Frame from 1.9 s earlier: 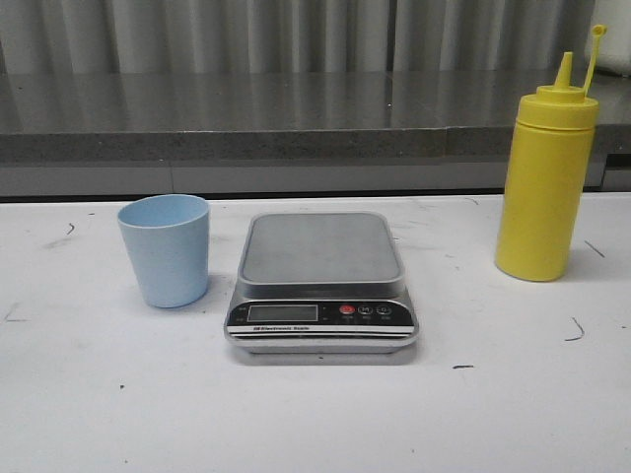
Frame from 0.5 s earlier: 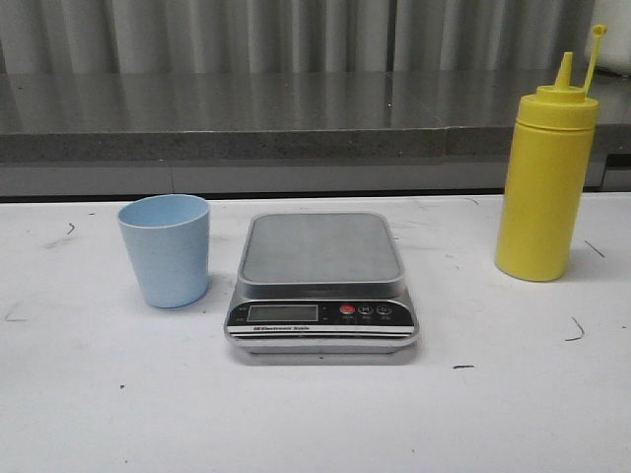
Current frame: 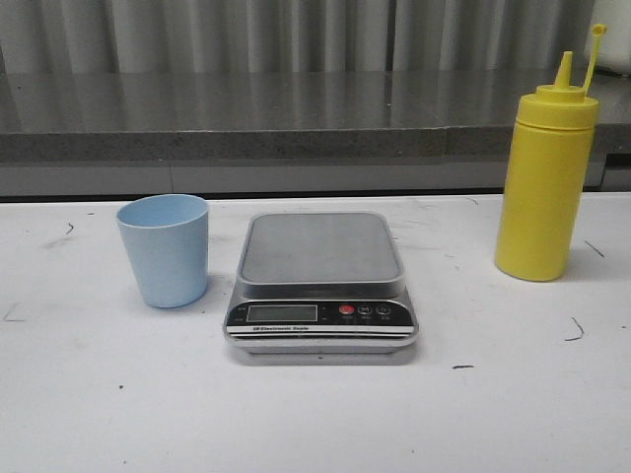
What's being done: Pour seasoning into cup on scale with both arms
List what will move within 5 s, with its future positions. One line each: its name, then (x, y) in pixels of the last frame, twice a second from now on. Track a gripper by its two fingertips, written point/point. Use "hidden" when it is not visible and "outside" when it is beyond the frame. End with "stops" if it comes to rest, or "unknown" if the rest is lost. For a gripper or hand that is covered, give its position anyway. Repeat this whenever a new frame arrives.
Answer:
light blue cup: (166, 250) (166, 250) (166, 250) (166, 250) (166, 250) (166, 250) (166, 249) (193, 236) (264, 209) (307, 193) (307, 197)
robot's left gripper: outside outside outside outside outside/(59, 163) (92, 215)/(148, 217) (131, 239)/(148, 239) (151, 194)/(153, 194) (268, 125)/(270, 125) (284, 186)/(287, 186) (268, 158)/(308, 160)

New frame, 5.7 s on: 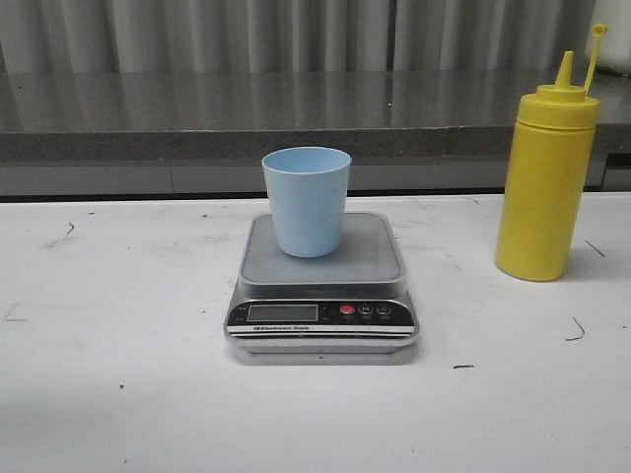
yellow squeeze bottle: (546, 175) (546, 175) (546, 175) (546, 175) (546, 175) (546, 175) (546, 175) (545, 174) (543, 156) (550, 73) (480, 63)
robot's right gripper: outside outside outside outside outside (577, 183)/outside (527, 183)/(602, 179) (482, 188)/(546, 185) (483, 198)/(533, 198) (497, 116)/(549, 100) (466, 111)/(488, 64)

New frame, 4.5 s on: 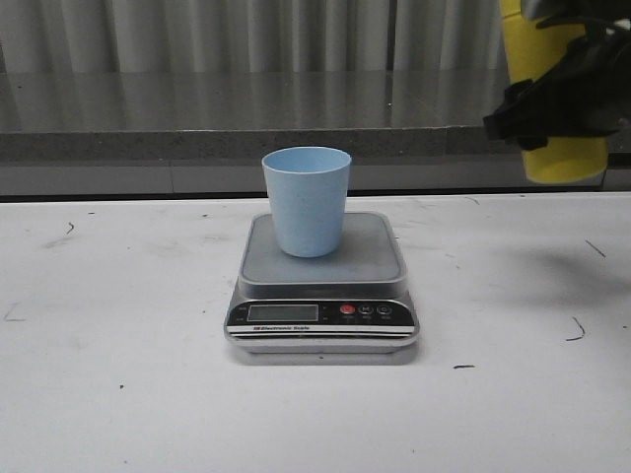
yellow squeeze bottle: (550, 73) (480, 63) (458, 73) (457, 74) (448, 58) (451, 58) (528, 39) (602, 37) (592, 87) (568, 133) (553, 165)
robot's right gripper: (497, 116)/(549, 100) (466, 111)/(488, 64) (468, 132)/(469, 88) (479, 108)/(461, 60) (472, 77)/(450, 29) (461, 88)/(458, 35) (475, 71)/(519, 33) (547, 69)/(602, 47) (521, 118)/(569, 108) (504, 173)/(549, 167) (487, 199)/(529, 192)

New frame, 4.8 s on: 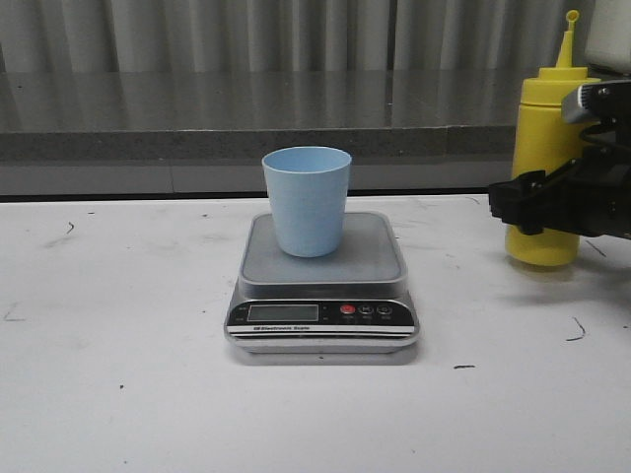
yellow squeeze bottle: (552, 162) (554, 172) stops
robot's right gripper: (490, 192)/(532, 186) (482, 197)/(534, 187) (509, 207)/(569, 198) (607, 235)/outside outside outside stops

